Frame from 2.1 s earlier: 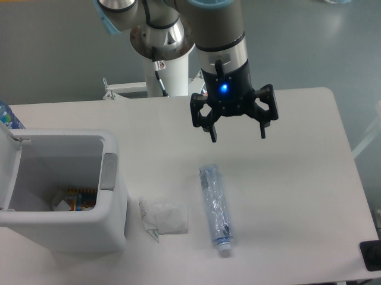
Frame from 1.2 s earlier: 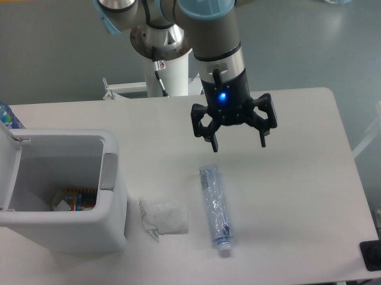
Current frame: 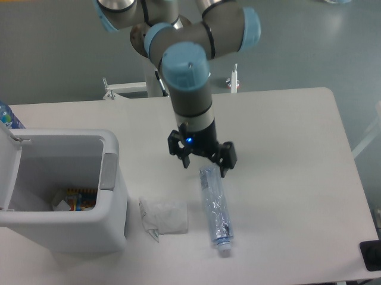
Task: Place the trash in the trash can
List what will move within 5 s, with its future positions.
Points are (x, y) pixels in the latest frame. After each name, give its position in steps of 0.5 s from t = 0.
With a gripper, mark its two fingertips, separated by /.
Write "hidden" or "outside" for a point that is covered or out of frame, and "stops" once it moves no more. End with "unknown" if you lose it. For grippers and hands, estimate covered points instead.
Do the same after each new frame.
crumpled white wrapper: (164, 217) (164, 217) (164, 217) (163, 218) (160, 222) (165, 232) (173, 248) (146, 234) (78, 200) (55, 189) (76, 197)
gripper: (221, 173)/(188, 164) (206, 196)/(176, 183) (191, 216)/(170, 194) (172, 220)/(157, 198) (165, 212)/(164, 210) (176, 216)/(176, 216) (195, 236)/(195, 236) (182, 213)/(182, 213) (84, 179)/(84, 179) (77, 153)/(35, 144) (131, 153)/(77, 150)

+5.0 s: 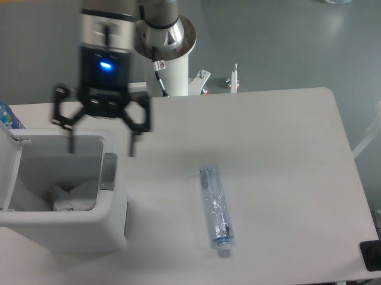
clear plastic bottle: (216, 207) (216, 207) (216, 207) (216, 207) (216, 207) (216, 207) (216, 207) (216, 207) (217, 207) (219, 207) (228, 210)
gripper: (131, 153)/(77, 150) (220, 189)/(178, 200) (241, 219)/(208, 234) (241, 236)/(209, 249) (236, 244)/(204, 254) (240, 247)/(208, 257) (240, 248)/(213, 256) (238, 249)/(220, 255) (235, 251)/(225, 255) (236, 250)/(229, 253) (246, 254)/(240, 255)

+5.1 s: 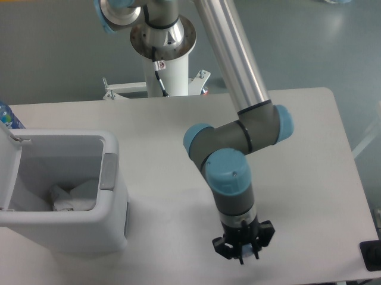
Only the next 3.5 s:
clear plastic bottle: (230, 211) (241, 212) (229, 190) (136, 175) (72, 169) (73, 173) (76, 194) (76, 199)
gripper: (254, 257)/(248, 260) (277, 271)/(270, 275) (275, 227)/(265, 230) (149, 213)/(136, 214) (55, 209)/(42, 209) (48, 223)/(16, 222) (119, 216)/(55, 218) (276, 191)/(224, 205)

